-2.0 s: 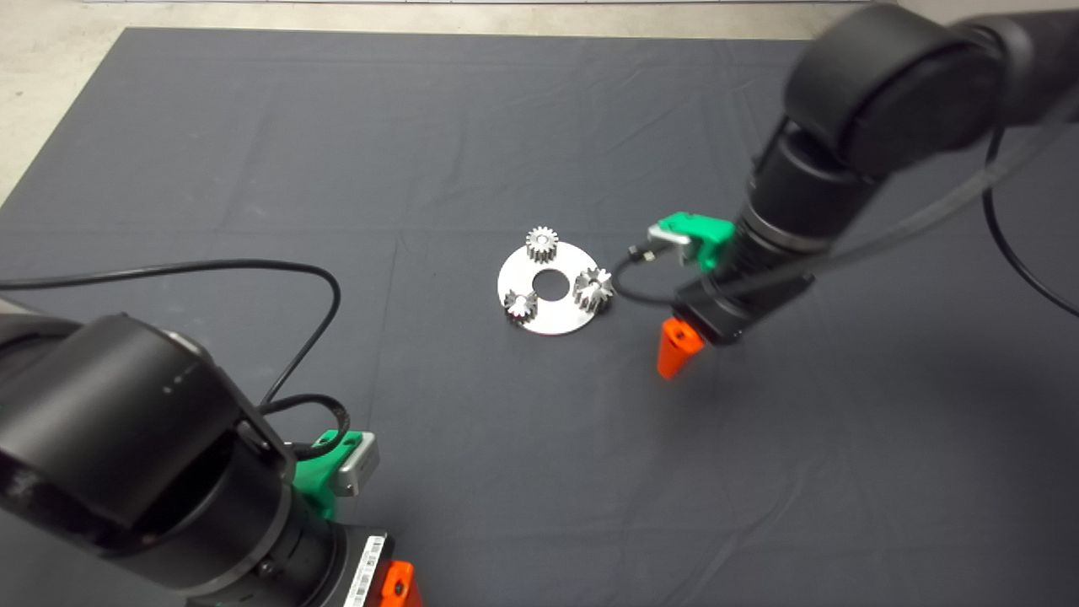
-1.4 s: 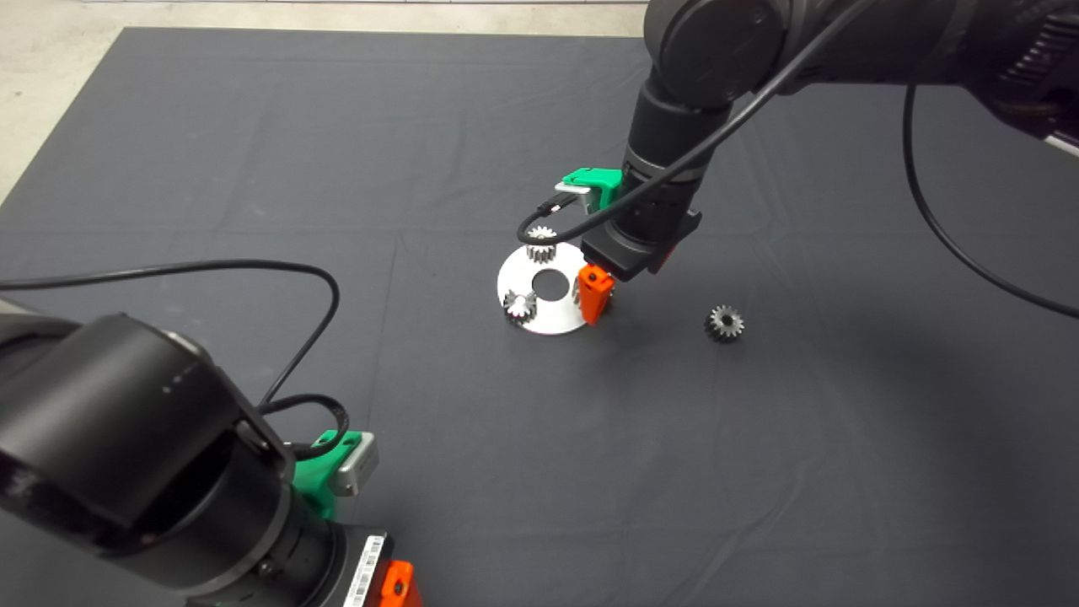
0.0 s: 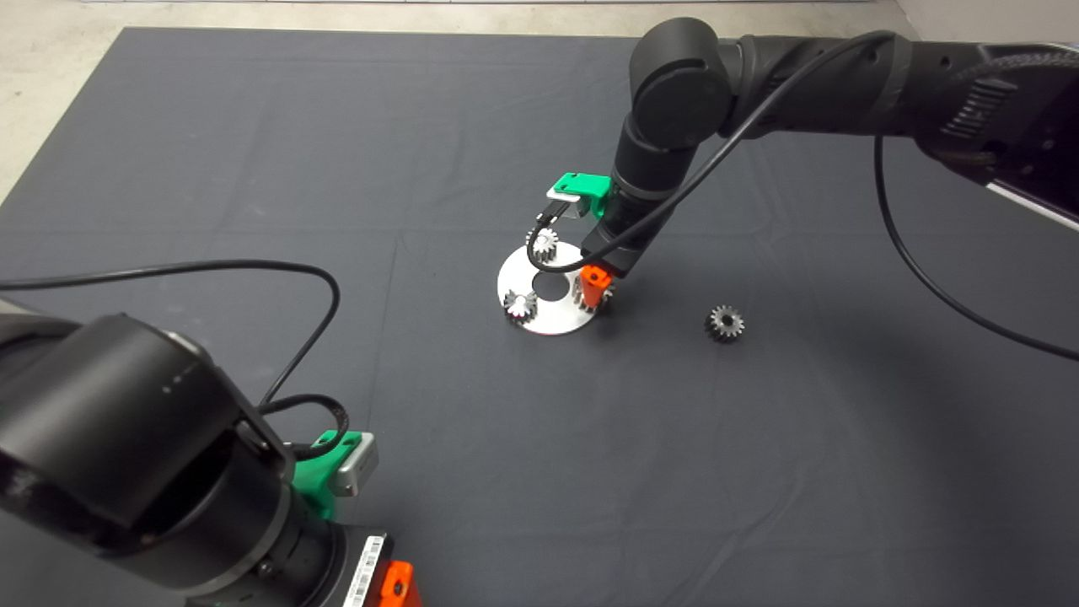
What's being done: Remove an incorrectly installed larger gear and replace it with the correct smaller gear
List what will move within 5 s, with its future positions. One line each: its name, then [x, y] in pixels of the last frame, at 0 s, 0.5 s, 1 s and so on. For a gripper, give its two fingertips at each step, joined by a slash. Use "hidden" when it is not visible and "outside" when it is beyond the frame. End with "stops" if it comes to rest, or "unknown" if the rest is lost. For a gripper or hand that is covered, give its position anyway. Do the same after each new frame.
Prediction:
robot's right gripper: [594, 302]/[634, 251] [591, 315]/[630, 266] [590, 322]/[628, 273] [583, 319]/[623, 270] [578, 322]/[618, 274] [579, 318]/[616, 272] [583, 310]/[618, 270] [587, 306]/[618, 271] [588, 308]/[618, 276] [589, 308]/[615, 281] [589, 307]/[611, 285]

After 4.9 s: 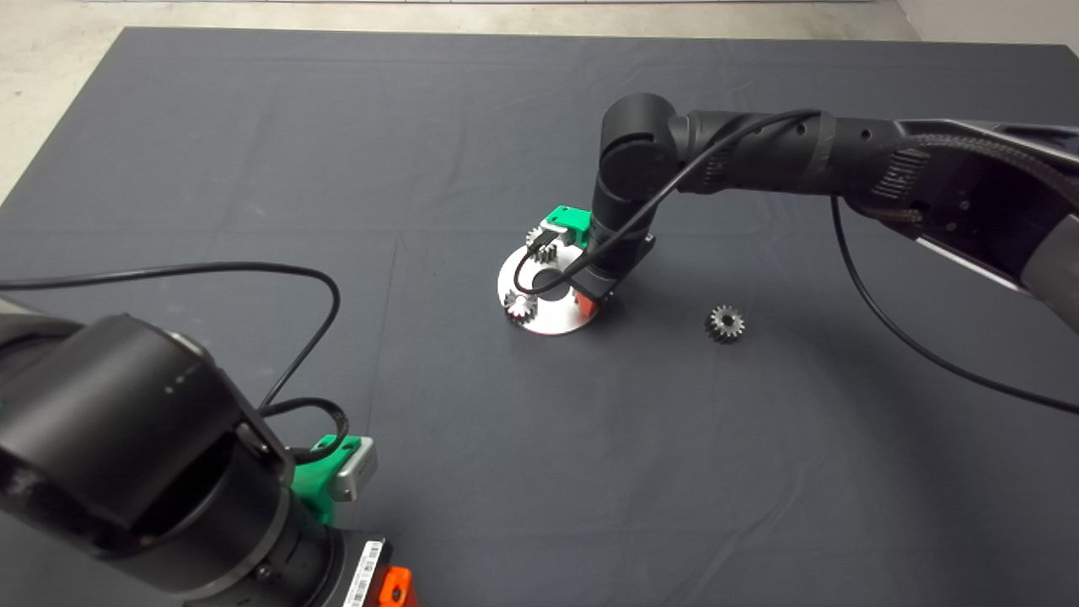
larger silver gear: [593, 290] [593, 290] [593, 290] [591, 291] [589, 291] [589, 283] [591, 267] [625, 254] [660, 248] [677, 238] [685, 246]
robot's right gripper: [589, 308]/[613, 284] [587, 307]/[608, 285] [586, 307]/[607, 286] [582, 312]/[602, 291] [582, 311]/[602, 290] [583, 296]/[603, 275] [579, 276]/[599, 253] [630, 265]/[652, 244] [661, 260]/[683, 241] [674, 251]/[698, 235] [676, 258]/[701, 243]

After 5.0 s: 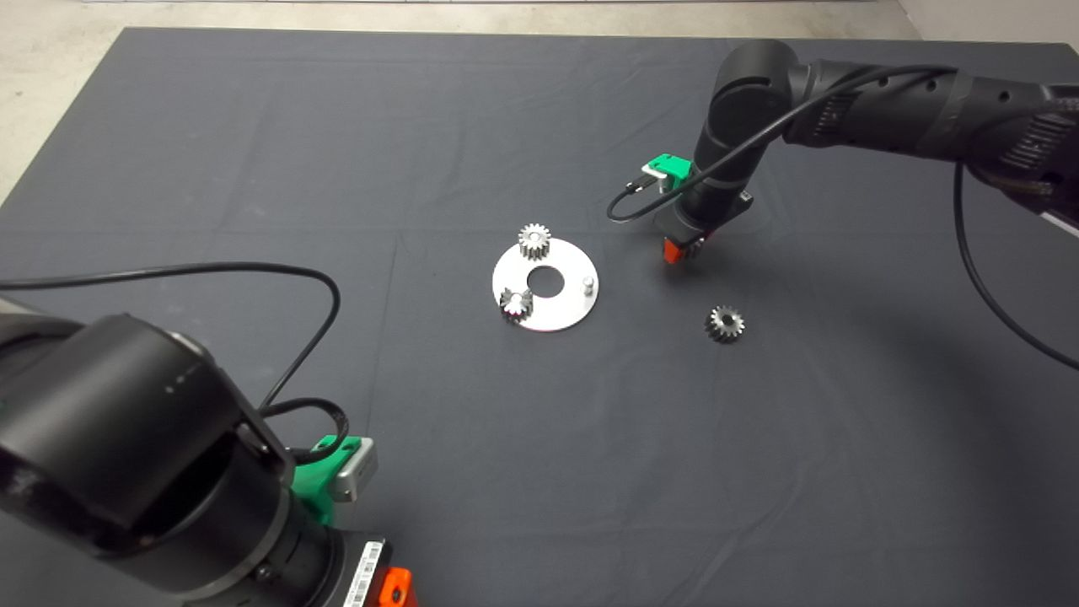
robot's right gripper: [676, 258]/[701, 243] [680, 257]/[705, 243] [687, 257]/[712, 242] [687, 257]/[713, 242] [684, 250]/[716, 234] [673, 253]/[711, 234] [685, 249]/[730, 223] [714, 287]/[758, 252] [742, 342]/[777, 290] [741, 343]/[776, 288] [739, 354]/[773, 300]

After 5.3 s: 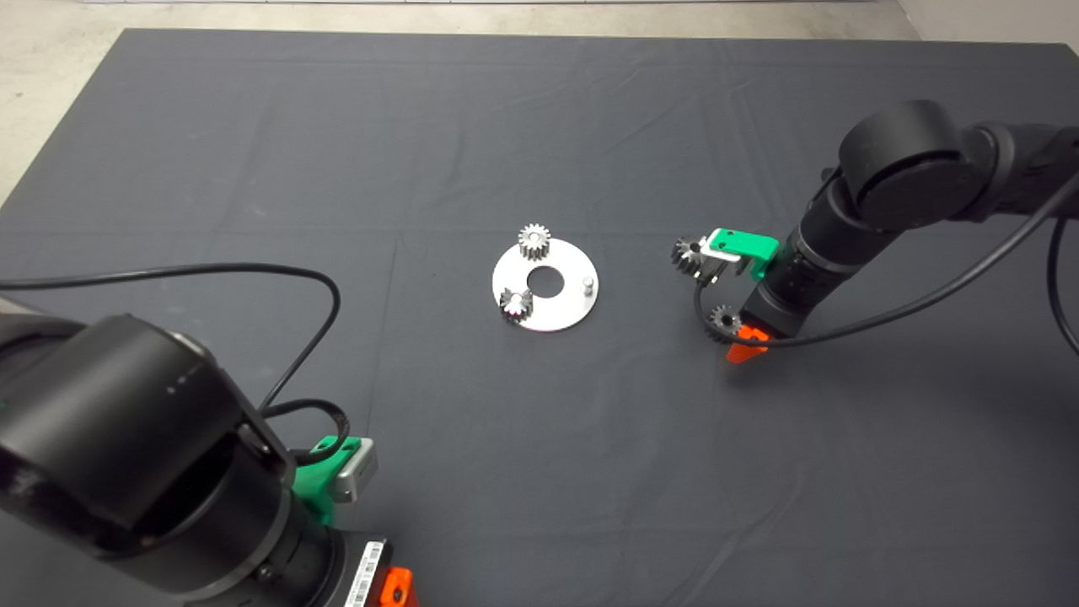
robot's right gripper: [737, 356]/[772, 304] [734, 360]/[769, 310] [708, 346]/[745, 298] [703, 337]/[742, 291] [703, 349]/[741, 304] [707, 349]/[747, 305] [713, 346]/[750, 306] [716, 344]/[749, 308] [717, 342]/[746, 309] stops

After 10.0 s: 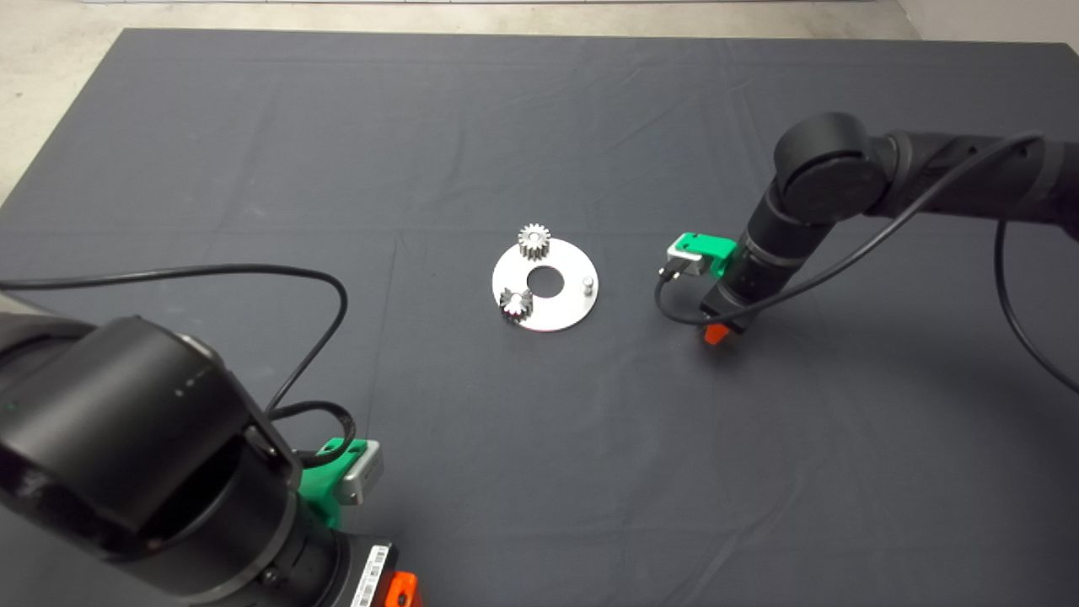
smaller silver gear: [720, 320] [685, 284] [619, 264] [588, 265] [582, 266] [582, 267] [582, 274] [582, 283] [585, 281] [589, 276] [592, 275]
robot's right gripper: [714, 334]/[729, 317] [676, 296]/[691, 278] [608, 273]/[625, 256] [577, 278]/[594, 259] [576, 278]/[593, 260] [576, 280]/[593, 262] [576, 286]/[592, 267] [577, 294]/[592, 276] [578, 292]/[594, 274] [588, 285]/[603, 267] [588, 283]/[603, 265]

